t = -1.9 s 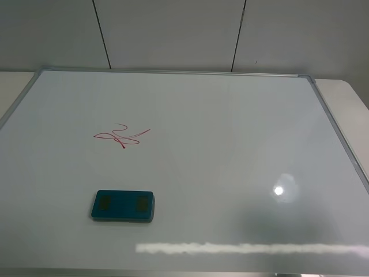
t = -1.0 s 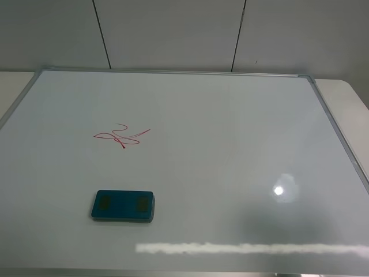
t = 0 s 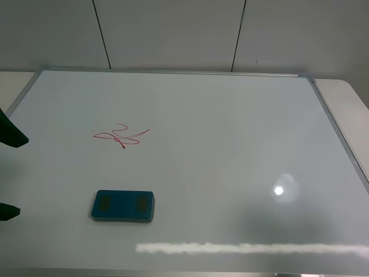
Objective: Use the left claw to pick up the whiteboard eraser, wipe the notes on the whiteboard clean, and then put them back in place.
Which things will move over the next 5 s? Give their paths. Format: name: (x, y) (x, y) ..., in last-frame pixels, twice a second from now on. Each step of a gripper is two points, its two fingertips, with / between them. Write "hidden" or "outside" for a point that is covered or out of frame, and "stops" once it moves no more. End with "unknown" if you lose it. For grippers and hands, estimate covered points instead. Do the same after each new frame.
teal whiteboard eraser: (123, 206) (123, 206) (123, 206) (123, 206) (123, 206) (122, 207) (122, 208) (122, 208) (122, 202) (123, 168) (96, 120)
black robot gripper: (20, 211)/(28, 140) (62, 218)/(72, 142) (104, 225)/(116, 144) (108, 230)/(122, 153) (115, 233)/(128, 160) (116, 231)/(126, 170) (117, 228)/(124, 181) (118, 226)/(122, 191) (119, 220)/(121, 186) (126, 184)/(117, 154) (108, 128)/(86, 113)

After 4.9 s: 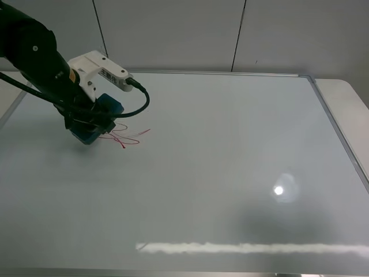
teal whiteboard eraser: (97, 119) (93, 126) (97, 135) (130, 147) (128, 142) (95, 126) (117, 129) (154, 142) (119, 134) (84, 125) (69, 126)
black robot gripper: (108, 128)/(87, 112) (104, 133)/(82, 120) (109, 141)/(86, 128) (141, 155)/(118, 141) (139, 150)/(117, 136) (105, 133)/(84, 120) (127, 136)/(106, 123) (164, 150)/(143, 135) (129, 141)/(108, 127) (93, 131)/(72, 119) (79, 130)/(57, 121)

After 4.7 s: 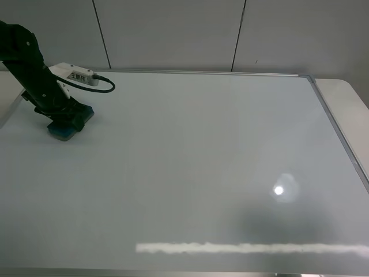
teal whiteboard eraser: (71, 122) (68, 128) (64, 133) (62, 137) stops
black robot gripper: (80, 128)/(59, 117) (78, 132)/(55, 123) (76, 136)/(51, 130) (77, 140)/(46, 135) (84, 135)/(38, 130) (73, 115)/(26, 110) outside outside outside outside outside

